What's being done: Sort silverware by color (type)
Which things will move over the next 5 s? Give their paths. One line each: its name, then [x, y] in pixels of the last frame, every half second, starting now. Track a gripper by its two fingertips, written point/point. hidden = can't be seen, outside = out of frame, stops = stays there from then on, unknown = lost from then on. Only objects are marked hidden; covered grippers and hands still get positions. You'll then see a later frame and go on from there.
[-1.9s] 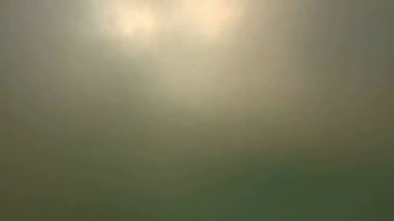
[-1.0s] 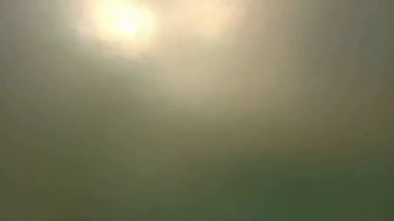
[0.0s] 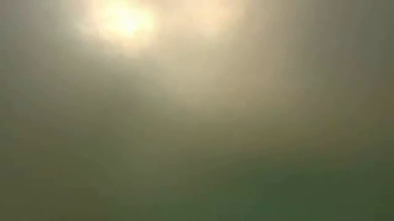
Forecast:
robot's left gripper: [112, 129]/[111, 130] [107, 131]/[105, 131] [102, 136]/[100, 136] [110, 135]/[110, 135] [162, 103]/[162, 102] [191, 71]/[191, 71] [194, 73]/[194, 73] [187, 84]/[187, 84] [183, 90]/[183, 90] [184, 91]/[184, 91] [189, 87]/[189, 87]
robot's right gripper: [320, 104]/[327, 104] [316, 103]/[323, 103] [316, 103]/[322, 103] [313, 103]/[319, 103] [313, 106]/[318, 107] [245, 69]/[251, 74] [233, 66]/[239, 73] [210, 82]/[214, 88] [195, 86]/[201, 92] [190, 82]/[196, 86] [190, 82]/[196, 87]

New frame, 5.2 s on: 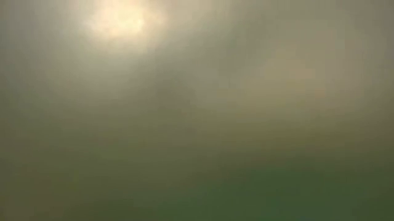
robot's left gripper: [189, 87]/[189, 87] [189, 86]/[189, 86] [190, 84]/[190, 84] [194, 76]/[196, 73] [184, 87]/[187, 81] [177, 92]/[180, 88] [175, 93]/[177, 89] [176, 92]/[180, 87] [177, 73]/[180, 67] [142, 37]/[143, 30] [131, 59]/[133, 52]
robot's right gripper: [191, 82]/[197, 87] [194, 79]/[199, 84] [195, 82]/[196, 83] [194, 84]/[194, 84] [226, 73]/[226, 73] [293, 79]/[293, 79] [306, 92]/[306, 92] [324, 104]/[323, 102] [298, 106]/[298, 107] [301, 131]/[301, 132] [293, 129]/[294, 130]

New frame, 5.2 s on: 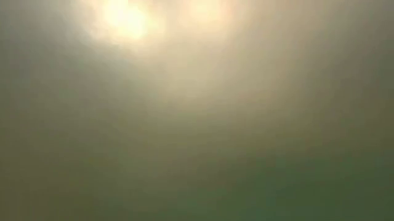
robot's left gripper: [135, 68]/[136, 60] [129, 88]/[131, 80] [128, 92]/[129, 84] [120, 103]/[122, 96] [108, 101]/[109, 93] [107, 95]/[107, 88] [108, 77]/[108, 70] [108, 67]/[109, 60] stops

